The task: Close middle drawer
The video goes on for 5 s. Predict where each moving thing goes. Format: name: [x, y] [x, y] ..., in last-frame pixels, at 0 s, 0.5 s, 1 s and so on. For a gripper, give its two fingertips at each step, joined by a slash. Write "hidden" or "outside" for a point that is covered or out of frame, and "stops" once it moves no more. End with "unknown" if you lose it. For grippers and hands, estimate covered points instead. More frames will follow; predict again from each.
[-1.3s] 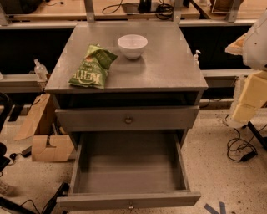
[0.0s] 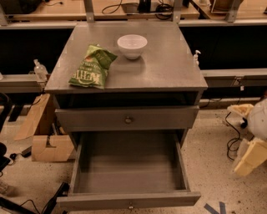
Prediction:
robot gripper with yellow fingers: [228, 108]/[235, 174] [226, 132]/[229, 199] [227, 152]/[229, 212] [217, 164]/[217, 212] [213, 181]/[209, 212] [199, 195]/[196, 212] outside outside outside [173, 211]/[174, 212] [169, 201]/[171, 207]

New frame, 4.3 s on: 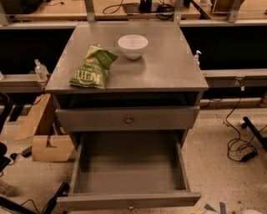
grey wooden drawer with brass knob: [129, 171] [130, 168] [130, 164] [129, 161] [131, 154] [129, 152] [129, 149] [129, 146] [129, 143] [129, 140] [129, 138]
robot gripper with yellow fingers: [174, 212]/[175, 212] [170, 205]/[172, 209] [168, 197]/[169, 203] [168, 194]/[168, 199] [161, 183]/[162, 187] [156, 178]/[157, 180] [153, 172]/[154, 174] [151, 166]/[152, 168] [149, 160]/[149, 163] [146, 154]/[146, 157] [144, 151]/[144, 153]

